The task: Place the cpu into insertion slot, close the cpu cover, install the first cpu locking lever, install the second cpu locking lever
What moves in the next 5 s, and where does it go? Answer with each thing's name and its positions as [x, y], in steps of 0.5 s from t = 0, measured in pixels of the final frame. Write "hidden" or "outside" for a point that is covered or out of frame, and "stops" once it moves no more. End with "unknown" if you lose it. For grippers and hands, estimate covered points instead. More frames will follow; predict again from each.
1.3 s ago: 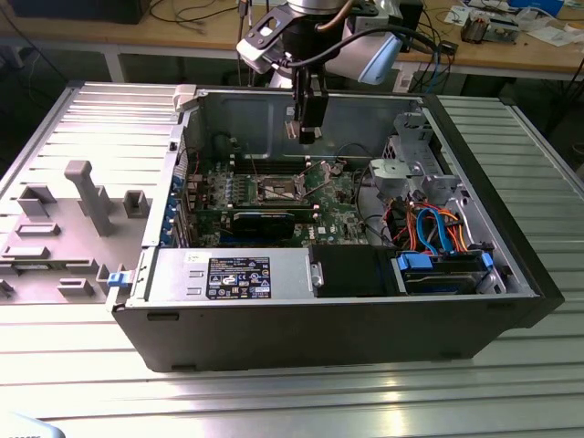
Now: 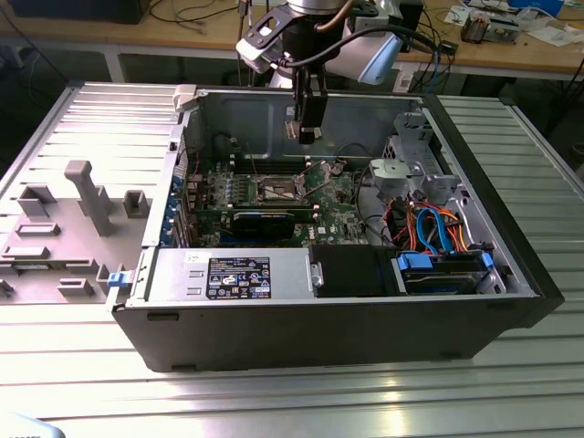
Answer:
silver CPU chip: [304, 129] [304, 129] [304, 129] [304, 130] [303, 130] [303, 131] [303, 132] [302, 132] [299, 136] stops

